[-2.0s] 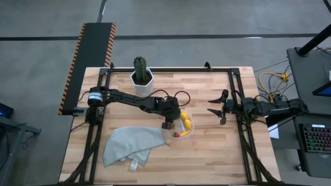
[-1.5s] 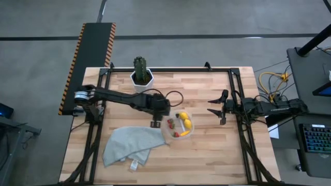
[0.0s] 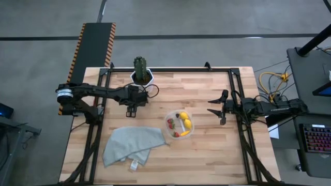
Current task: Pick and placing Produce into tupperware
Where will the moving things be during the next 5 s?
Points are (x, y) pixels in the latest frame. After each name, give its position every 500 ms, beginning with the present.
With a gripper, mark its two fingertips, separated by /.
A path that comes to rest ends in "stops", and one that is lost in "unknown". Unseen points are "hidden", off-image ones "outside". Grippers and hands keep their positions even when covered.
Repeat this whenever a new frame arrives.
robot's left gripper: (136, 99)/(135, 106) (137, 101)/(135, 107) (137, 101)/(135, 107) (137, 102)/(136, 108) (137, 104)/(136, 107) (136, 106)/(136, 107) (137, 107)/(137, 108) (141, 109)/(141, 109) (154, 110)/(153, 110) (166, 113)/(166, 113) (174, 118)/(174, 118)

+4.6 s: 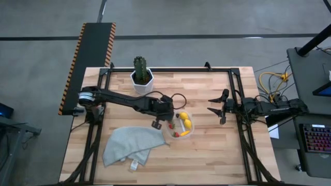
robot's left gripper: (168, 114)/(168, 114) (175, 119)/(174, 119) (177, 119)/(176, 120) (177, 117)/(176, 118) (177, 118)/(176, 120) (179, 117)/(176, 122) (178, 118)/(176, 122) (179, 117)/(176, 121) (178, 116)/(175, 120) (161, 108)/(160, 113) (147, 101)/(149, 106)

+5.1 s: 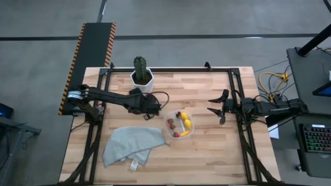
robot's left gripper: (145, 99)/(147, 104) (135, 97)/(140, 100) (138, 98)/(143, 100) (140, 97)/(144, 99) (141, 97)/(145, 99) (140, 97)/(145, 99) (140, 99)/(144, 100) (141, 99)/(145, 101) (142, 99)/(144, 101) (142, 100)/(144, 101) (148, 102)/(150, 104)

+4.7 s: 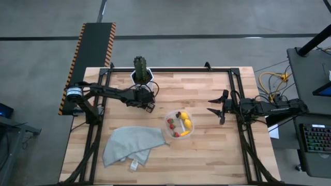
robot's left gripper: (144, 101)/(146, 102) (152, 103)/(154, 105) (167, 106)/(168, 109) (176, 113)/(176, 116) (179, 119)/(180, 122) (179, 120)/(179, 123) (179, 118)/(181, 124) (180, 109)/(180, 116) (156, 109)/(156, 109) (145, 107)/(145, 107) (143, 100)/(143, 100)

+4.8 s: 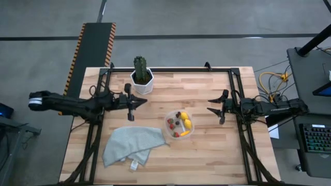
robot's left gripper: (146, 99)/(146, 99) (134, 102)/(134, 102) (127, 110)/(127, 110) (128, 113)/(128, 113) (130, 111)/(130, 111) stops
robot's right gripper: (207, 108)/(208, 101) (207, 108)/(208, 101) (207, 106)/(208, 100) (207, 106)/(208, 100) (207, 106)/(208, 100) (207, 106)/(208, 100) (208, 112)/(207, 108) (210, 114)/(210, 114) stops

